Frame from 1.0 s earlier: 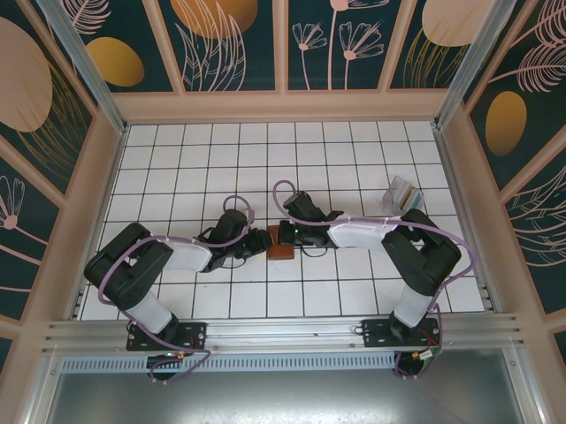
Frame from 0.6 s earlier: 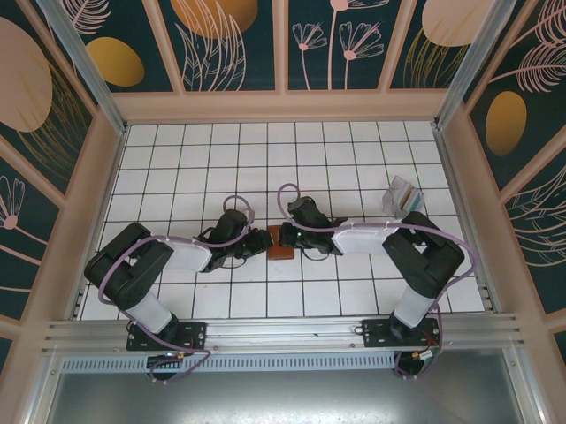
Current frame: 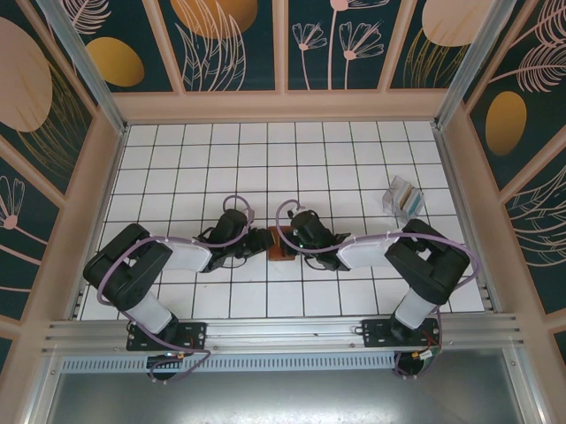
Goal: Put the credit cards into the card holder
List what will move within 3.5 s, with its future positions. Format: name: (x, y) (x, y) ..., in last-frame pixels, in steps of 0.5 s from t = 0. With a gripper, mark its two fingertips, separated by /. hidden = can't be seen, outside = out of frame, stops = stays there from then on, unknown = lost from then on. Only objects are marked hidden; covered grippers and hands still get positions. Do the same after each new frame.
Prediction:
robot's left gripper: (267, 242)/(273, 239) (228, 203)/(248, 196) (170, 197)/(203, 185) (145, 203)/(177, 191) (144, 196)/(175, 186) stops
robot's right gripper: (282, 239)/(282, 239) (293, 202)/(311, 198) (349, 173)/(384, 176) (365, 190)/(398, 193) (392, 189)/(423, 197) (391, 190)/(421, 198) (388, 189)/(418, 196) (384, 189)/(414, 194)

